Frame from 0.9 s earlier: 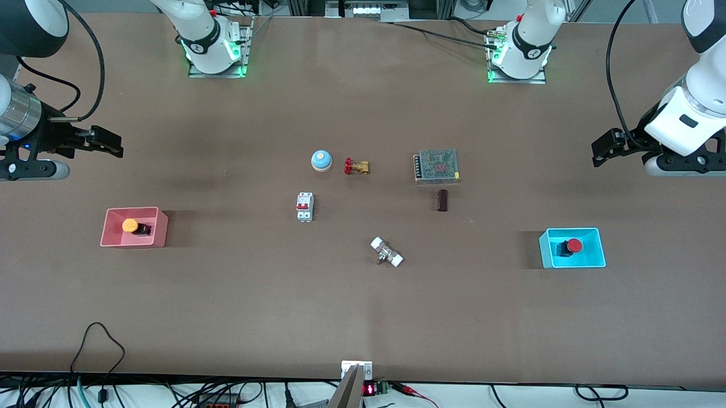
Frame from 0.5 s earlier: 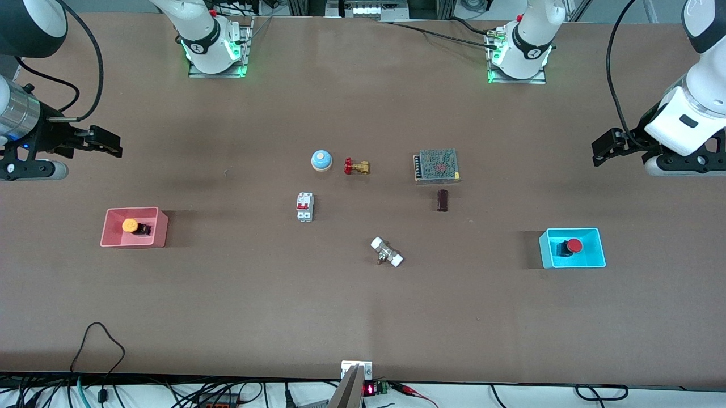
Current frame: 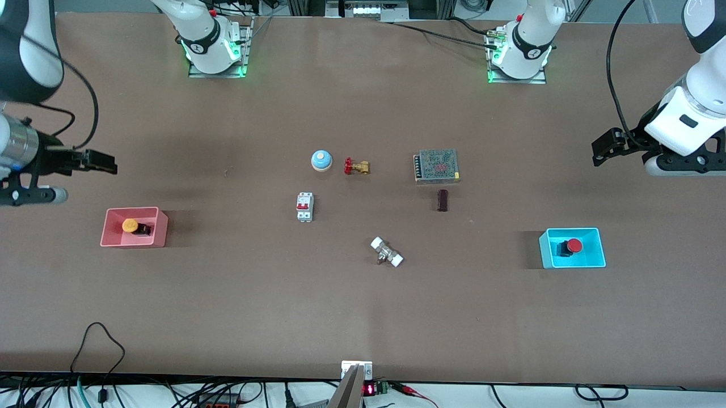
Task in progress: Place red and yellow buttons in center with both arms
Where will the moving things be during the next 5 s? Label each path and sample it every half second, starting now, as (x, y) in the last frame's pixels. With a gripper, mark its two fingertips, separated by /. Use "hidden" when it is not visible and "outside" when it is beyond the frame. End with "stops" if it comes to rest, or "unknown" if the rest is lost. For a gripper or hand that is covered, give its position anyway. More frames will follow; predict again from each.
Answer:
yellow push button: (136, 227) (136, 227) (136, 227) (136, 227) (136, 227) (136, 227) (131, 222) (121, 212) (143, 197) (197, 205) (224, 208)
red push button: (571, 247) (571, 247) (571, 247) (571, 247) (571, 247) (571, 247) (573, 247) (577, 246) (589, 240) hidden hidden
robot's left gripper: (596, 162)/(642, 162) (596, 160)/(641, 160) (595, 160)/(641, 160) (589, 170)/(631, 169) (570, 232)/(606, 231) (559, 248)/(589, 248) (559, 250)/(587, 250) (563, 251)/(574, 251) (580, 241)/(593, 242) (499, 231)/(512, 231) (448, 228)/(459, 227)
robot's right gripper: (73, 171)/(114, 170) (82, 202)/(119, 202) (96, 220)/(131, 219) (102, 229)/(136, 226) (112, 229)/(145, 226) (119, 228)/(149, 225) (128, 229)/(142, 227) (119, 227)/(133, 226) (141, 197)/(156, 195) (207, 205)/(220, 203) (214, 209)/(227, 207)

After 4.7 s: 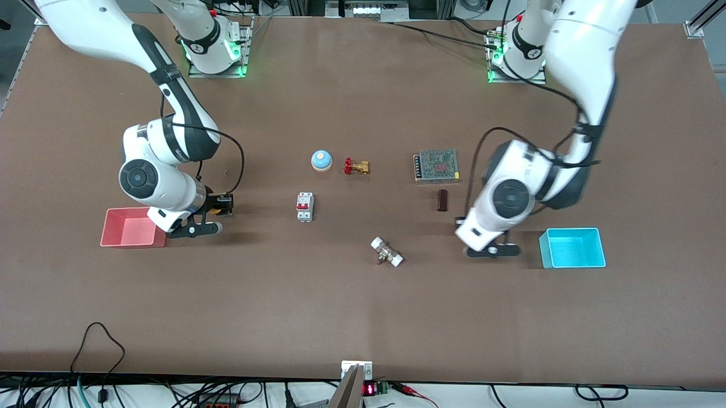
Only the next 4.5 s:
yellow push button: (220, 209) (227, 208) (233, 208) stops
robot's left gripper: (470, 227)/(482, 226) (444, 232)/(456, 231) (438, 239)/(452, 238) (435, 238)/(467, 234) (482, 218)/(521, 216) (571, 186)/(619, 191) (593, 150)/(641, 157) (588, 152)/(635, 158) (582, 151)/(628, 158) (581, 152)/(626, 159)
robot's right gripper: (214, 208)/(227, 207) (216, 209)/(229, 208) (222, 208)/(235, 207) (224, 209)/(237, 208) (218, 210)/(242, 208) (204, 221)/(235, 219) (132, 209)/(167, 214) (75, 163)/(118, 170) stops

